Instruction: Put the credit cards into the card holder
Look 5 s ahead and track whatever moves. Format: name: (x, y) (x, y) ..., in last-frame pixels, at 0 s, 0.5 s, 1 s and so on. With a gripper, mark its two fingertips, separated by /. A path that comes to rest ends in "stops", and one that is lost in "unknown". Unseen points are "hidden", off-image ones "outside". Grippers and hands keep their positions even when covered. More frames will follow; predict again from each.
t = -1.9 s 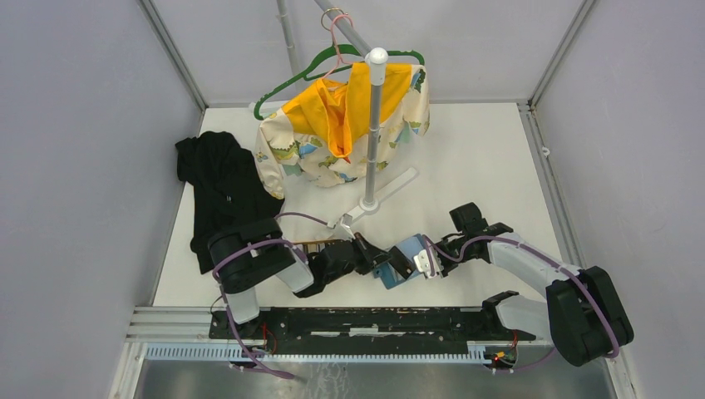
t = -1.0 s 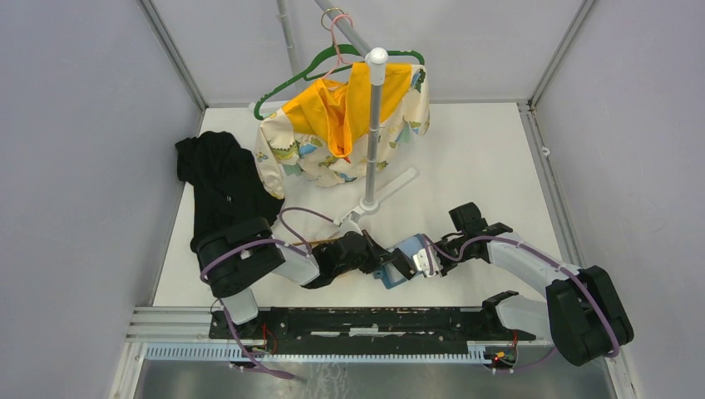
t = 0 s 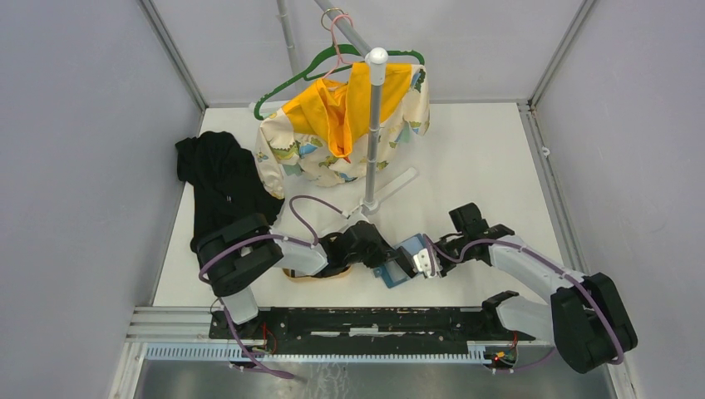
robot's left gripper: (398, 255)/(398, 255) (398, 255)/(399, 255) (399, 256)/(400, 255) (399, 256)/(402, 254) (398, 255)/(402, 253) (396, 252)/(400, 251) (395, 247)/(398, 248) (361, 231)/(382, 240) (404, 257)/(415, 264) (404, 265)/(407, 266) (405, 263)/(406, 264)
robot's right gripper: (419, 266)/(416, 260) (397, 271)/(397, 270) (394, 273)/(394, 272) (398, 265)/(398, 265) (402, 259)/(401, 258) (411, 251)/(410, 250) (422, 241)/(423, 224) (432, 232)/(440, 203) (425, 249)/(432, 229) (423, 250)/(429, 239) (422, 251)/(426, 244)

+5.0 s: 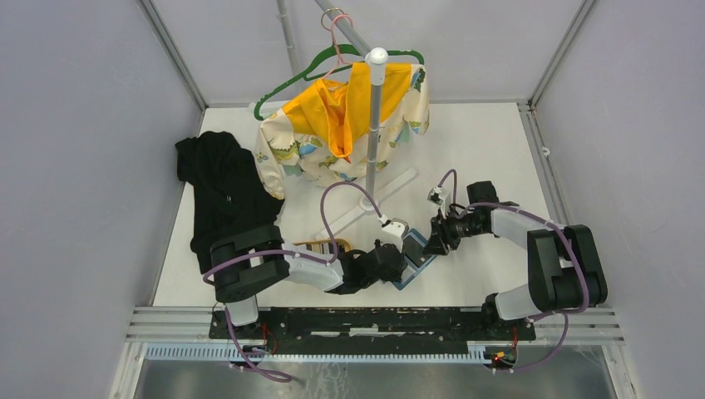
black credit card: (414, 250) (414, 250) (414, 252) (412, 255) hidden hidden hidden hidden hidden hidden (400, 267)
robot's left gripper: (405, 263)/(406, 264) (406, 261)/(406, 262) (406, 260)/(407, 260) (406, 260)/(407, 260) (406, 260)/(407, 260) (406, 260)/(407, 260) (406, 260)/(407, 261) (401, 262)/(403, 263) (397, 267)/(398, 267) (392, 269)/(396, 271) (386, 261)/(390, 263)
robot's right gripper: (422, 251)/(426, 245) (421, 252)/(425, 246) (417, 250)/(420, 246) (415, 252)/(417, 246) (414, 251)/(416, 247) (414, 252)/(417, 248) (416, 253)/(419, 248) (416, 253)/(419, 247) (416, 252)/(420, 245) (420, 245)/(424, 236) (417, 265)/(417, 263)

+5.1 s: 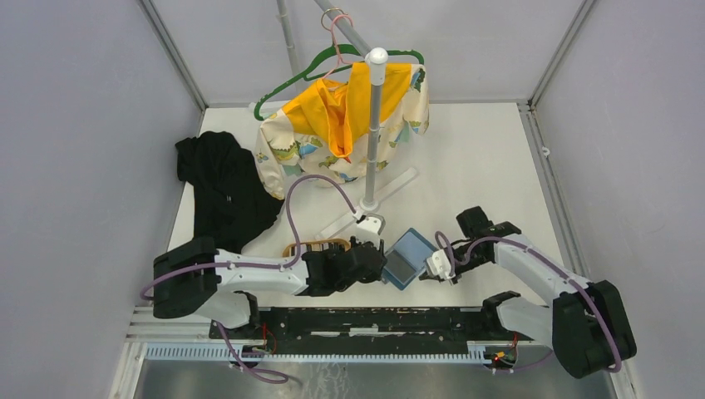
black credit card: (400, 267) (396, 259) (392, 251) stops
robot's left gripper: (382, 258)/(386, 259) (367, 252)/(370, 253) (346, 246)/(355, 248) (332, 250)/(343, 252) (331, 248)/(345, 252) (330, 248)/(344, 252) (327, 247)/(340, 251) (323, 247)/(335, 250) (315, 251)/(326, 253) (310, 250)/(321, 252) (308, 251)/(319, 254)
robot's right gripper: (418, 278)/(418, 278) (411, 290)/(411, 290) (400, 272)/(399, 272) (407, 259)/(405, 254) (407, 254)/(406, 248) (409, 251)/(408, 245) (415, 244)/(415, 239) stops

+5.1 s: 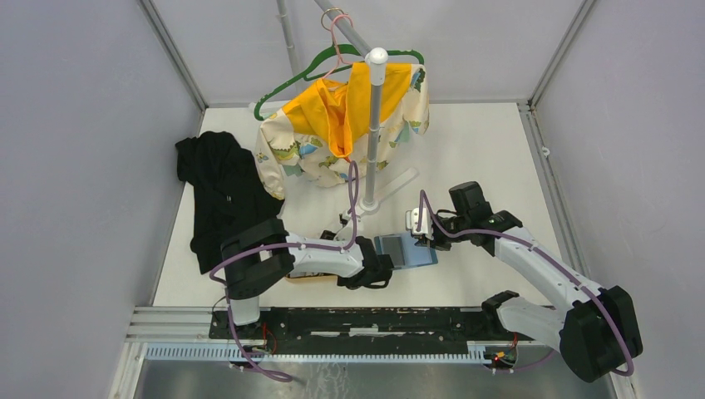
robot's left gripper: (308, 252)/(319, 254) (306, 253)/(317, 255) (308, 250)/(318, 253) (316, 251)/(319, 252) (318, 252)/(324, 253) (323, 252)/(339, 254) (319, 252)/(335, 252) (323, 253)/(337, 254) (324, 255)/(338, 255) (327, 256)/(339, 257) (333, 256)/(337, 256)

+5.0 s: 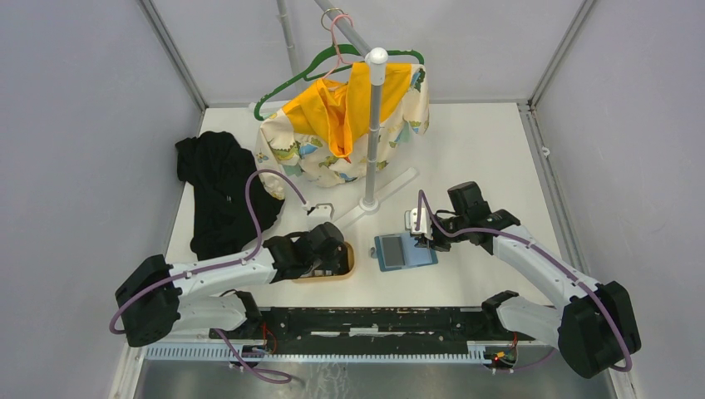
oval wooden tray: (322, 261) (327, 261) (334, 261) stops
black credit card: hidden hidden hidden hidden (349, 252) (351, 250) (354, 247) (356, 250) (358, 252) (371, 252) (389, 251)
robot's left gripper: (333, 256)/(337, 256) (341, 256)/(342, 256) (345, 257)/(348, 257) (350, 256)/(350, 256) (350, 253)/(350, 253) (347, 248)/(347, 248) (351, 246)/(351, 246) (353, 247)/(353, 247) (354, 247)/(354, 247) (346, 242)/(363, 257) (373, 261)/(385, 287)
robot's right gripper: (415, 245)/(415, 239) (415, 245)/(415, 239) (415, 245)/(415, 239) (415, 245)/(415, 240) (413, 247)/(413, 241) (402, 262)/(398, 243) (373, 253)/(368, 229) (361, 248)/(356, 227) (360, 247)/(360, 247) (376, 248)/(376, 248) (399, 256)/(399, 256)

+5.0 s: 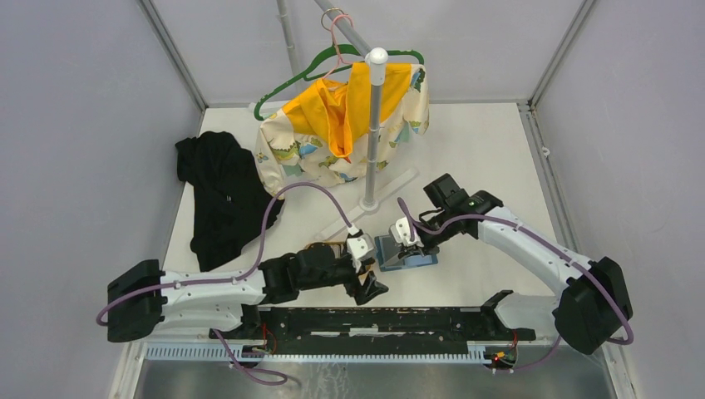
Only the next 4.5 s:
black credit card: (390, 251) (391, 251) (379, 256) (383, 251) (390, 248) (398, 245) (407, 242) (413, 241) stops
robot's left gripper: (375, 261)/(387, 286) (390, 264)/(390, 264) (375, 265)/(375, 265) (383, 258)/(383, 258) (389, 260)/(389, 260) (388, 259)/(388, 259) (367, 246)/(384, 255) (401, 249)/(404, 250) (390, 253)/(393, 254) (384, 254)/(384, 254)
robot's right gripper: (399, 257)/(399, 257) (397, 257)/(397, 257) (404, 256)/(402, 221) (395, 261)/(389, 237) (393, 250)/(390, 236) (392, 242)/(392, 242) (409, 226)/(409, 226) (418, 232)/(418, 232) stops

